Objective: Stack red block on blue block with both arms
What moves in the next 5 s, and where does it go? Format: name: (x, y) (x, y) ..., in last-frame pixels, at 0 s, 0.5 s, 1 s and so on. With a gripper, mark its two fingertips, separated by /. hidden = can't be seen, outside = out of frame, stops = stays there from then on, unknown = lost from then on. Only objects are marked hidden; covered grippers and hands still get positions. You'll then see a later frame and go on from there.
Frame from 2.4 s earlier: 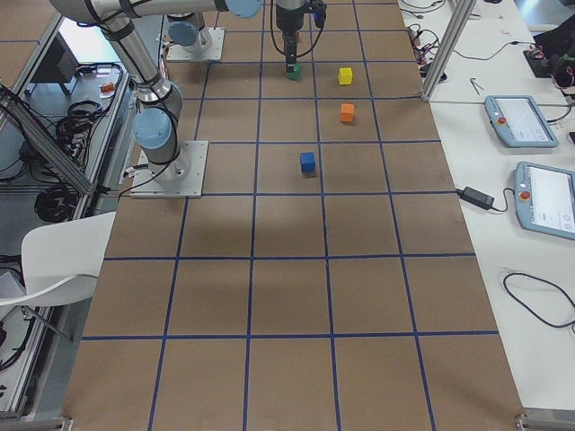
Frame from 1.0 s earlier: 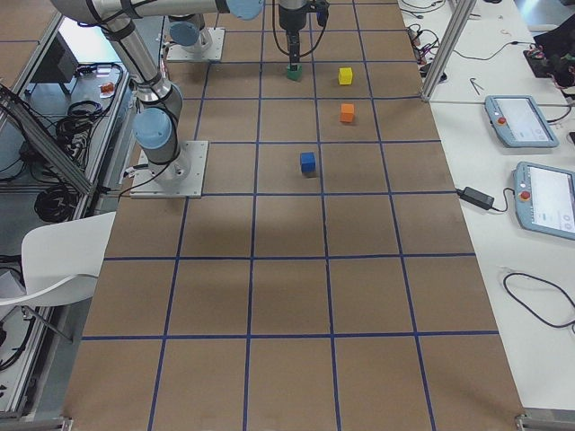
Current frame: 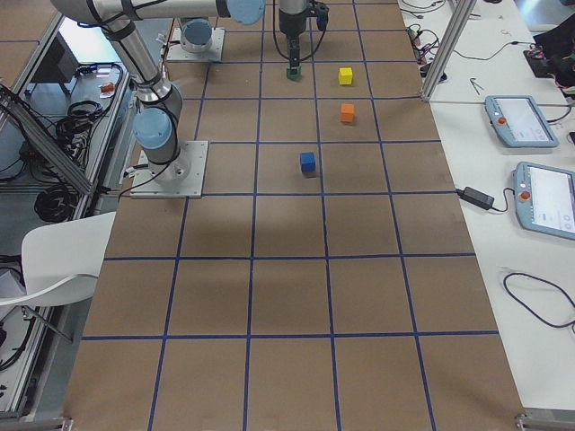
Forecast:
red block: hidden hidden hidden hidden (305, 35) (307, 53) (308, 75) (310, 86) (312, 90) (314, 93) (314, 95)
robot's left gripper: (293, 5)/(299, 15) (288, 22)/(292, 31) (290, 29)/(294, 38) (293, 30)/(295, 36) (304, 31)/(305, 37) (305, 51)/(306, 58) (307, 71)/(307, 78) (311, 86)/(311, 93) (318, 78)/(317, 89) (330, 33)/(330, 45) outside
robot's right gripper: (292, 55)/(294, 74) (290, 56)/(292, 74) (287, 55)/(288, 74) (283, 61)/(284, 79) (288, 60)/(290, 79) (290, 65)/(291, 83) (291, 65)/(291, 84) (288, 66)/(288, 84) (290, 64)/(290, 82) (296, 68)/(296, 86) (315, 68)/(316, 86)

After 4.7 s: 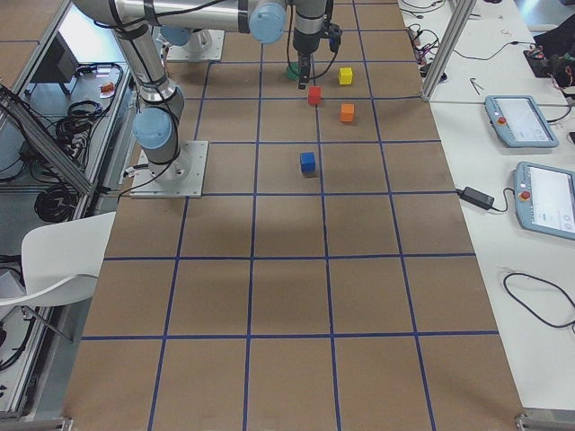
red block: (314, 95) (314, 95) (314, 95) (314, 95) (314, 95) (314, 95) (314, 96) (317, 89) (321, 82) (322, 100) (320, 120)
robot's left gripper: (324, 4)/(324, 17) outside outside stops
robot's right gripper: (305, 70)/(306, 89) (321, 67)/(321, 84) (319, 66)/(319, 82) (316, 74)/(315, 90) (314, 81)/(314, 96) (314, 84)/(314, 98) (314, 87)/(314, 100) (315, 88)/(315, 97) (322, 72)/(321, 81) (323, 86)/(322, 96) (319, 116)/(319, 127)

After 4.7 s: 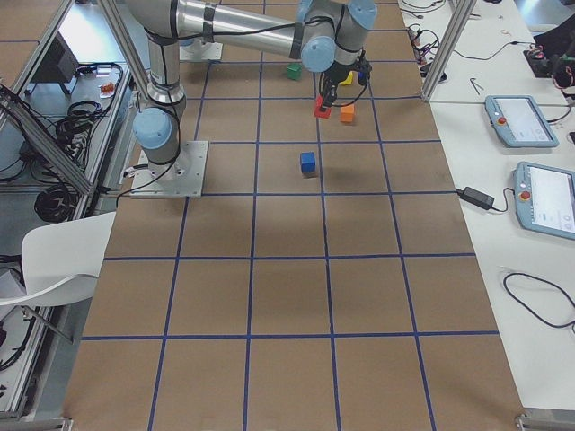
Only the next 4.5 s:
red block: (323, 108) (317, 130) (313, 146) (311, 148) (308, 151) stops
robot's right gripper: (322, 100)/(322, 111) (316, 127)/(317, 139) (311, 140)/(312, 152) (307, 142)/(309, 154) (307, 144)/(309, 155) (305, 146)/(307, 157) (307, 146)/(309, 158) (305, 138)/(309, 157) (303, 100)/(304, 119) (301, 70)/(303, 87)

